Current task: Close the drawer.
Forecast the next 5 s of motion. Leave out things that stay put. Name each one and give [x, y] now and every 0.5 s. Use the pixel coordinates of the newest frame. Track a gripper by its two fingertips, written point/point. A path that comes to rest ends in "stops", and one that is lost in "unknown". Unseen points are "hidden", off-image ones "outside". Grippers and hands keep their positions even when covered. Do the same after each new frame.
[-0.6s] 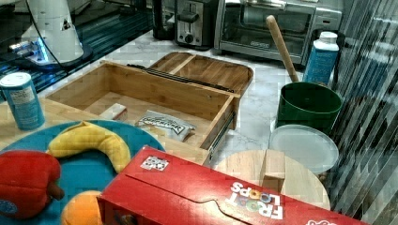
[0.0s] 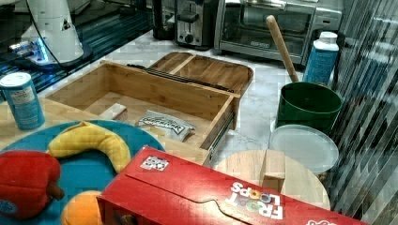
wooden drawer with black handle: [149, 112] [149, 112] [149, 112] [149, 112] [149, 112] [149, 112] [146, 115] [138, 122] [130, 130] [117, 142] [98, 161]
black robot gripper: outside outside [192, 18]/[195, 19] [194, 30]/[196, 31] [196, 49]/[199, 50] [196, 67]/[198, 68] [185, 78]/[188, 79] [177, 86]/[180, 87] [169, 94]/[173, 95] [159, 104]/[163, 106] [147, 118]/[151, 120]

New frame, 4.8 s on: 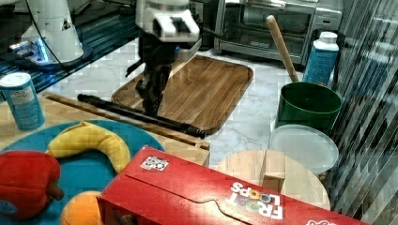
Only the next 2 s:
wooden drawer with black handle: [99, 160] [96, 163] [93, 167] [90, 170] [89, 171]
black robot gripper: [148, 117]/[152, 119] [144, 120]/[149, 122] [141, 123]/[145, 125] [137, 126]/[141, 128] [136, 127]/[141, 129]

